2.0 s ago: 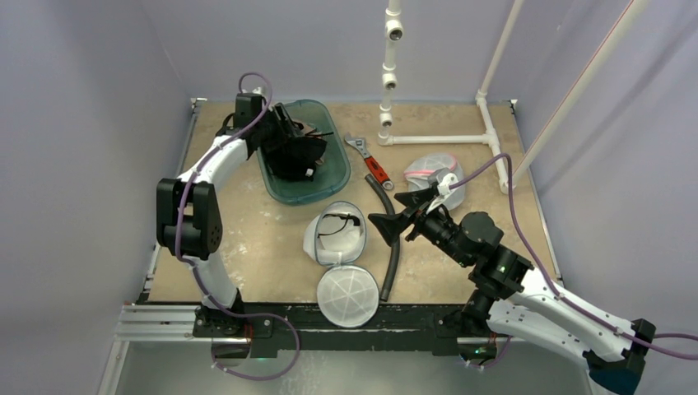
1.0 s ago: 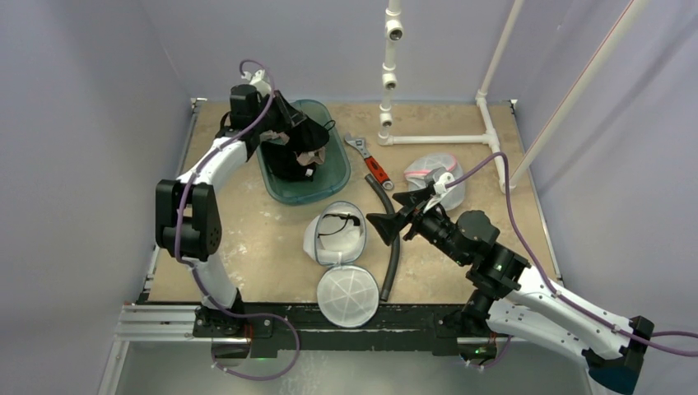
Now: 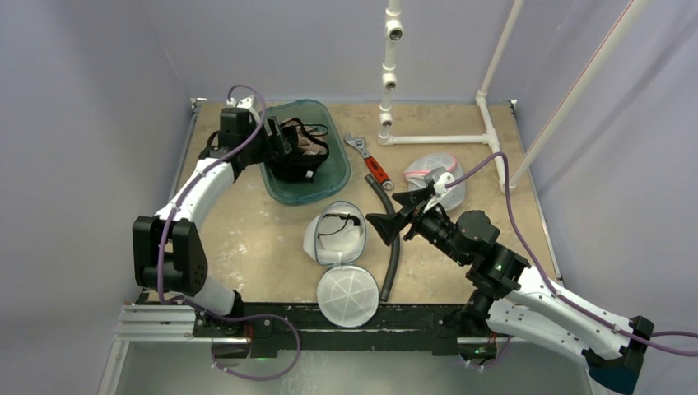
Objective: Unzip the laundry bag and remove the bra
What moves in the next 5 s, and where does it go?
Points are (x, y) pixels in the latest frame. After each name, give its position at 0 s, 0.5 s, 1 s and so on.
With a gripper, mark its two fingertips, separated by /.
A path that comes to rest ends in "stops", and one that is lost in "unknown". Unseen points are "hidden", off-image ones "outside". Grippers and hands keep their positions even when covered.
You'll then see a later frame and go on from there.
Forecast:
robot's left gripper: (267, 153)/(289, 147) (273, 141)/(296, 135) (278, 140)/(297, 137) (293, 133)/(294, 133) (301, 122)/(302, 122) (308, 111)/(310, 111) (300, 110)/(319, 111) (267, 131)/(292, 130) (291, 160)/(311, 165) (292, 153)/(310, 161) (304, 157)/(305, 158)

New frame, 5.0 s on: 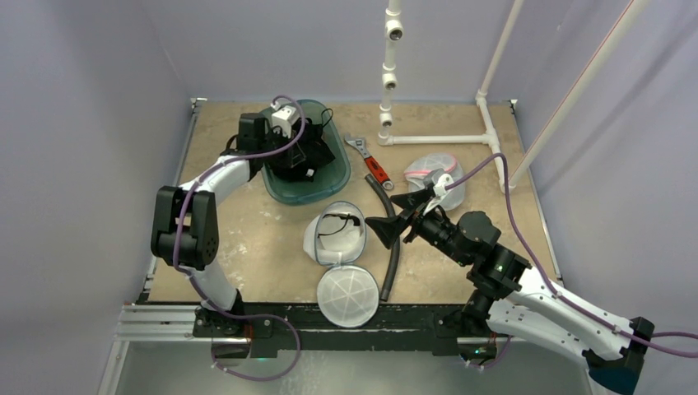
robot's left gripper: (304, 156)/(305, 157) (301, 138)/(302, 138) (299, 147)/(300, 146) (283, 168)/(297, 163) (302, 132)/(304, 130) (308, 151)/(309, 150) (293, 128)/(307, 124) (298, 173)/(323, 183) (328, 200)/(341, 218) (345, 211)/(352, 229) (344, 213)/(346, 231)
robot's right gripper: (367, 217)/(389, 197) (367, 217)/(390, 196) (367, 217)/(390, 196) (366, 216)/(388, 195) (364, 216)/(387, 196) (365, 215)/(388, 196) (364, 210)/(391, 200) (357, 224)/(377, 217) (360, 229)/(371, 226) (368, 230)/(373, 228) (370, 230)/(370, 230)

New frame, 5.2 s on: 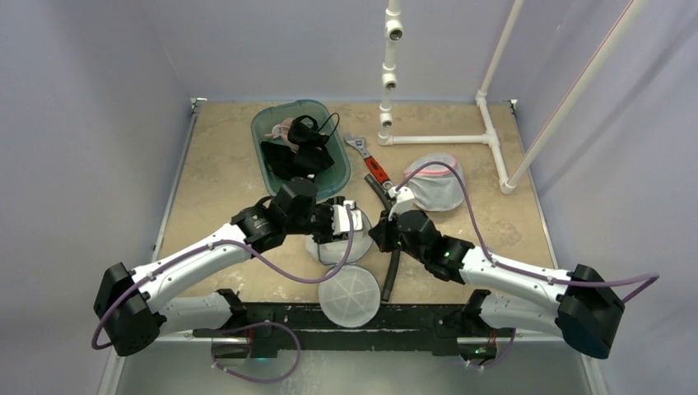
robot's left gripper: (346, 216)/(348, 232) (347, 211)/(349, 236) (352, 212)/(353, 236) (357, 215)/(357, 233) (361, 216)/(362, 222) (362, 213)/(362, 214) (356, 213)/(356, 214) (355, 221)/(355, 223) (356, 223)/(356, 225) stops
robot's right gripper: (370, 231)/(370, 231) (368, 231)/(368, 231) (368, 231)/(368, 231) (369, 231)/(369, 231) (372, 230)/(372, 230) (371, 232)/(378, 230) (370, 226)/(381, 223) (369, 218)/(382, 214) (363, 226)/(371, 222) stops

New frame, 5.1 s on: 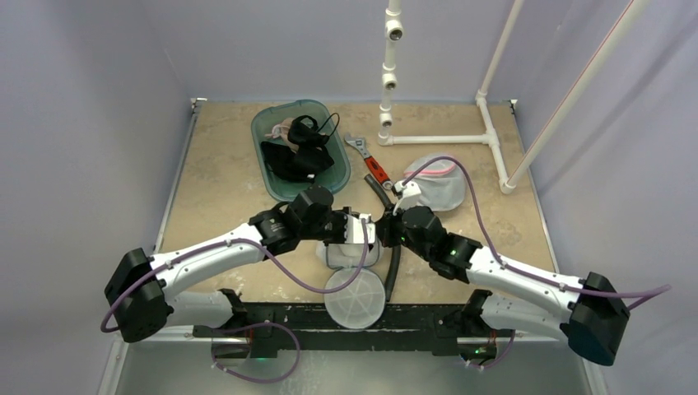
white bra with black straps: (350, 239) (350, 221) (351, 203) (351, 185) (307, 115) (296, 109) (303, 103) (303, 114) stops
robot's left gripper: (357, 228)/(357, 229) (361, 209)/(361, 211) (358, 189)/(358, 191) (342, 159)/(343, 161) (283, 105)/(285, 105) (270, 108)/(271, 106) (279, 100)/(279, 99) (280, 119)/(280, 118) (276, 141)/(278, 139) (266, 142)/(274, 130) (268, 84)/(273, 77)
robot's right gripper: (372, 225)/(372, 225) (376, 223)/(376, 223) (372, 223)/(383, 221) (384, 212)/(405, 208) (388, 216)/(409, 212) (385, 220)/(406, 215) stops

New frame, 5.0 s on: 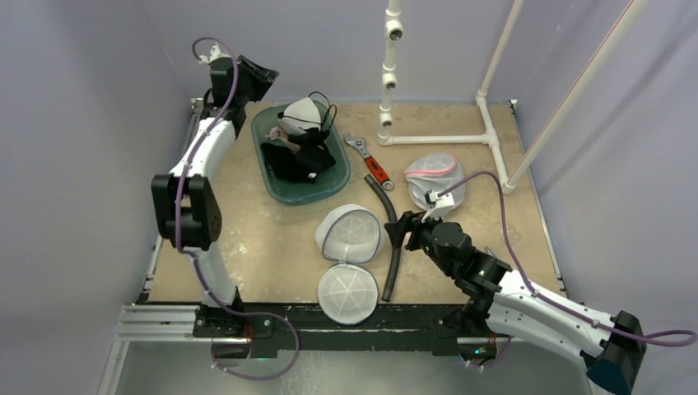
robot's left gripper: (273, 81)/(277, 74) (300, 114)/(302, 111) (288, 127)/(291, 124) (267, 121)/(282, 111) (332, 253)/(356, 265) (360, 299)/(375, 315) (356, 309)/(366, 320) (336, 292)/(359, 303) (307, 290)/(332, 289) (318, 291)/(330, 288) (330, 282)/(331, 282)
robot's right gripper: (386, 224)/(405, 219) (385, 225)/(405, 221) (386, 225)/(406, 221) (389, 226)/(408, 222) (387, 230)/(406, 226) (388, 233)/(406, 231) (388, 233)/(406, 231) (377, 232)/(396, 228) (374, 228)/(392, 223) (376, 236)/(394, 231) (378, 237)/(395, 231)

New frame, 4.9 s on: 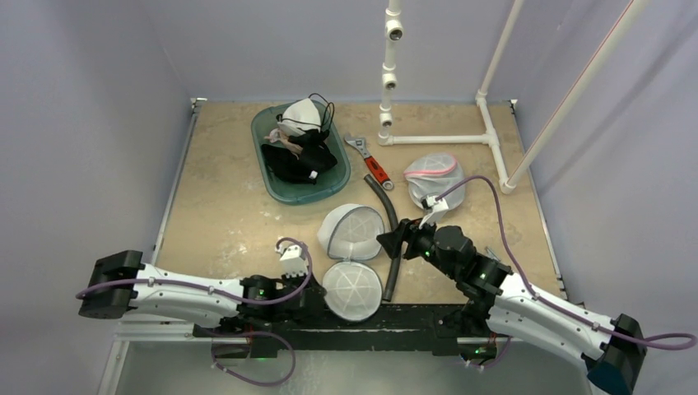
white mesh laundry bag with round lid: (351, 262) (357, 246) (357, 233) (352, 242) (349, 248) (347, 248) (345, 242) (345, 226) (349, 219) (352, 212) (354, 210)
robot's left gripper: (324, 289)/(325, 288) (329, 264)/(330, 264) (332, 235)/(333, 235) (336, 225)/(338, 224) (305, 244)/(310, 242) (300, 246)/(306, 243) (297, 245)/(302, 242) (283, 231)/(288, 228) (291, 227)/(301, 224) (303, 232)/(314, 230) (313, 239)/(336, 236)
robot's right gripper: (378, 236)/(395, 231) (375, 243)/(388, 231) (349, 284)/(360, 262) (342, 268)/(361, 249) (344, 301)/(353, 287) (336, 312)/(342, 302) (336, 307)/(336, 307) (334, 256)/(334, 256) (351, 212)/(351, 212) (369, 189)/(369, 189) (375, 185)/(375, 185)

